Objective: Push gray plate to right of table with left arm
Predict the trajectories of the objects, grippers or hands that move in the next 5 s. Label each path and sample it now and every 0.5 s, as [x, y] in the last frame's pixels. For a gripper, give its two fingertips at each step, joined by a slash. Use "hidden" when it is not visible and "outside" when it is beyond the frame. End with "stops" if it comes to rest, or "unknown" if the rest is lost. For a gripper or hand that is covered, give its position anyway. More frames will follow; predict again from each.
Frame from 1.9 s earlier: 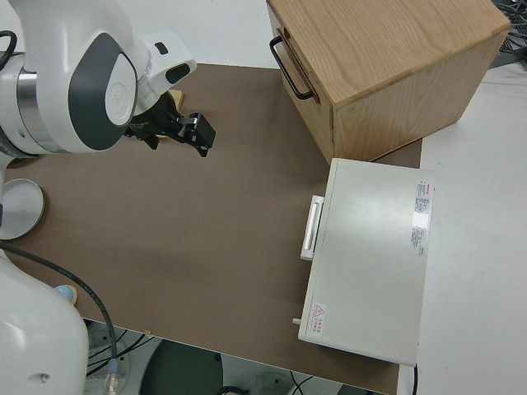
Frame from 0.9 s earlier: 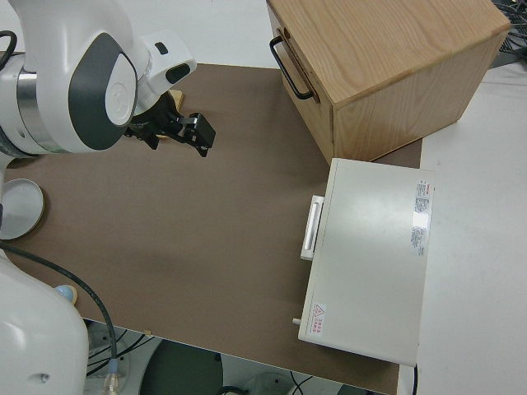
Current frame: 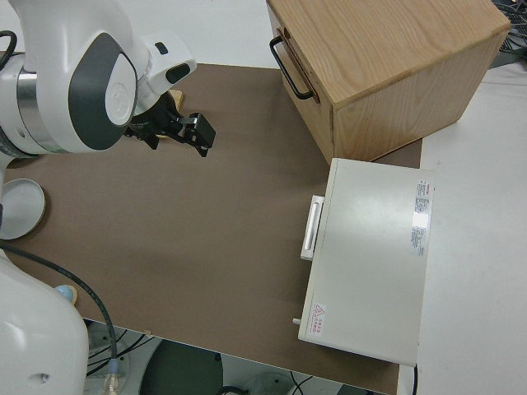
gray plate: [15, 209] [16, 211] [20, 212] [24, 214] [40, 218] [66, 224] [91, 230] [114, 233] [135, 235] [153, 235] [163, 234]
left gripper: outside outside outside [6, 217]/[3, 221] [19, 221]/[16, 225] [43, 229]/[40, 233] [68, 237]/[64, 241] [89, 242]/[86, 245] [110, 245]/[106, 248] [127, 246]/[124, 249] [138, 243]/[130, 249]

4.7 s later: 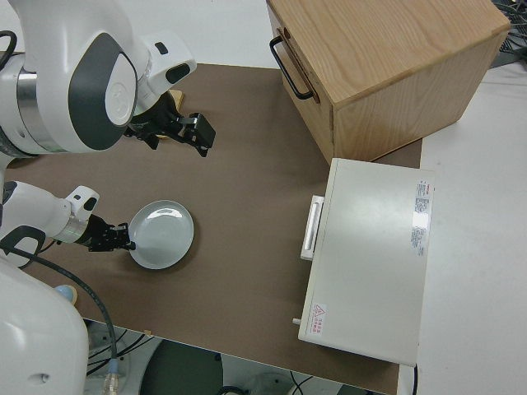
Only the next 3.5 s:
gray plate: [161, 235] [165, 234] [169, 234] stops
left gripper: [135, 245]/[132, 249] [141, 241]/[129, 249] [146, 237]/[126, 250] [136, 227]/[110, 242] [95, 205]/[67, 218] [53, 183]/[23, 195] outside outside

